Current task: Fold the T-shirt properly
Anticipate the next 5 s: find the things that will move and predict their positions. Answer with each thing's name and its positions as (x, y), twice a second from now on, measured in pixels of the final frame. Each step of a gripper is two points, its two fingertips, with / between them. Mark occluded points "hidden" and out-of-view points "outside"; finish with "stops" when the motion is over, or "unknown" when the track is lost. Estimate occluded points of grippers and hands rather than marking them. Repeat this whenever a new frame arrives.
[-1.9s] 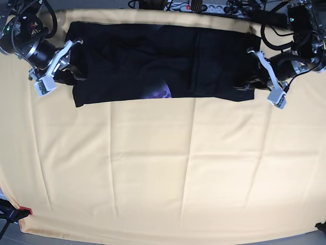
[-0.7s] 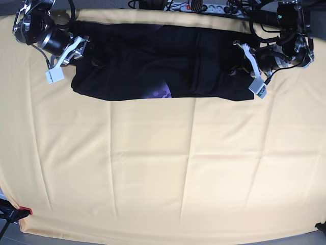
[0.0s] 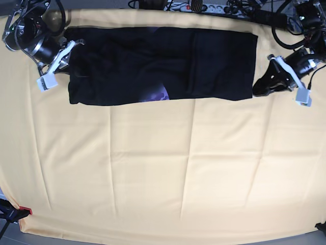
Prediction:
black printed T-shirt: (159, 65) (125, 75) (133, 77) (146, 77) (148, 76) (149, 76) (153, 76) (154, 74) (154, 74) (153, 74) (154, 79)
robot's left gripper: (251, 96)/(251, 95) (267, 98)/(267, 98) (267, 98)/(267, 98) (266, 98)/(266, 98) (266, 98)/(266, 98) (266, 98)/(266, 98) (266, 99)/(266, 99) (247, 91)/(247, 91) (159, 29)/(159, 29) (162, 44)/(161, 44) (160, 53)/(160, 53)
robot's right gripper: (86, 77)/(85, 78) (37, 96)/(36, 96) (104, 95)/(103, 96) (163, 83)/(162, 84) (199, 69)/(184, 97) (110, 113)/(109, 113) (180, 69)/(179, 69) (182, 98)/(182, 99) (129, 132)/(128, 132) (125, 126)/(124, 127) (123, 117)/(122, 118)

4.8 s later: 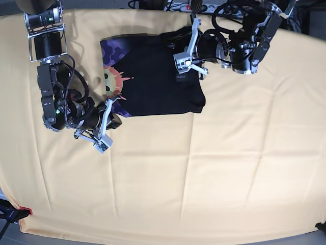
black printed T-shirt: (153, 75) (155, 85) (158, 91) (159, 91) (159, 90) (153, 101) stops
robot's left gripper: (161, 43)/(161, 43) (163, 80)/(163, 80) (179, 123)/(179, 123) (201, 104)/(201, 103) (189, 78)/(189, 77) (176, 104)/(176, 104) (194, 120)/(194, 119) (162, 99)/(162, 98) (172, 102)/(172, 101) (185, 89)/(185, 88) (221, 67)/(221, 67)
robot's right gripper: (124, 120)/(123, 120) (126, 106)/(125, 106) (120, 79)/(119, 80) (106, 91)/(105, 92) (119, 95)/(118, 95) (126, 68)/(126, 69) (120, 77)/(119, 77) (135, 80)/(134, 80) (129, 69)/(128, 70) (138, 76)/(138, 77) (79, 58)/(78, 59)

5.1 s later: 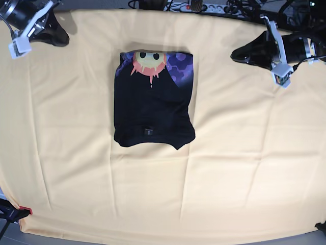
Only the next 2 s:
robot's left gripper: (228, 58)/(228, 58) outside outside outside outside
robot's right gripper: (69, 46)/(68, 46) outside outside outside outside

